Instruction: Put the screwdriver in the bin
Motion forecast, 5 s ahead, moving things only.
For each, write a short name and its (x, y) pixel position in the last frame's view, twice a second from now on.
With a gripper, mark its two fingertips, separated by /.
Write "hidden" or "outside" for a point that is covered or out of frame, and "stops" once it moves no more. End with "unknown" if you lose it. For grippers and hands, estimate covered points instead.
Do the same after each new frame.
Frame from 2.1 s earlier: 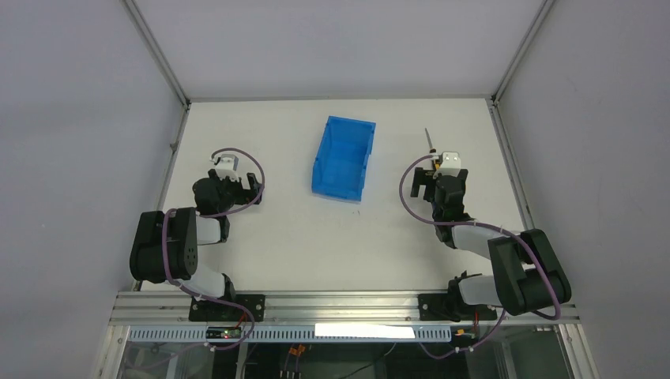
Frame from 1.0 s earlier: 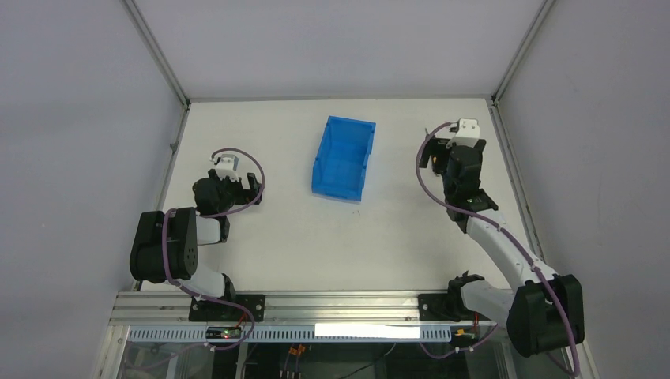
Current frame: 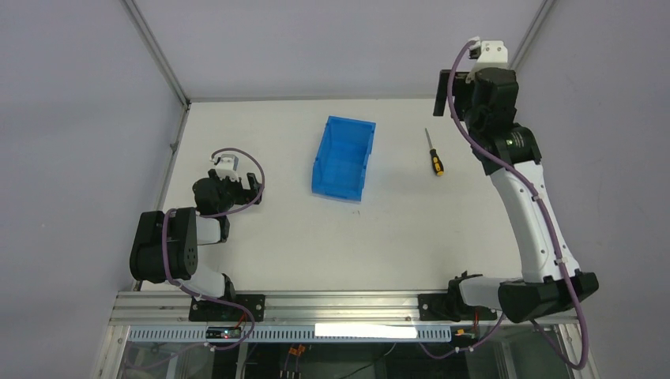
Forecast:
black and yellow screwdriver: (433, 154) (433, 154) (433, 154) (434, 154) (437, 149) (444, 134) (455, 113) (437, 103) (386, 111) (347, 123) (341, 139)
right gripper: (438, 115)/(494, 118) (431, 128)/(478, 130) (427, 150)/(462, 154) (427, 164)/(451, 168) (434, 160)/(443, 161) (441, 144)/(451, 145) (450, 125)/(461, 126) (432, 117)/(443, 119) (380, 127)/(392, 128) (342, 138)/(353, 139) (337, 151)/(349, 153)

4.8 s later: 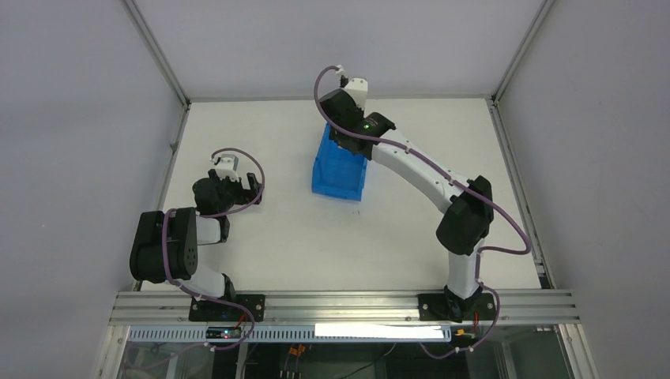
black and yellow screwdriver: (341, 131) (341, 147) (341, 156) (340, 163) stops
right gripper: (337, 142)/(349, 144) (338, 160)/(349, 162) (336, 168)/(350, 170) (330, 168)/(355, 171) (326, 146)/(363, 147) (325, 121)/(372, 120) (361, 114)/(412, 114) (411, 111)/(461, 115) (439, 109)/(488, 117) stops

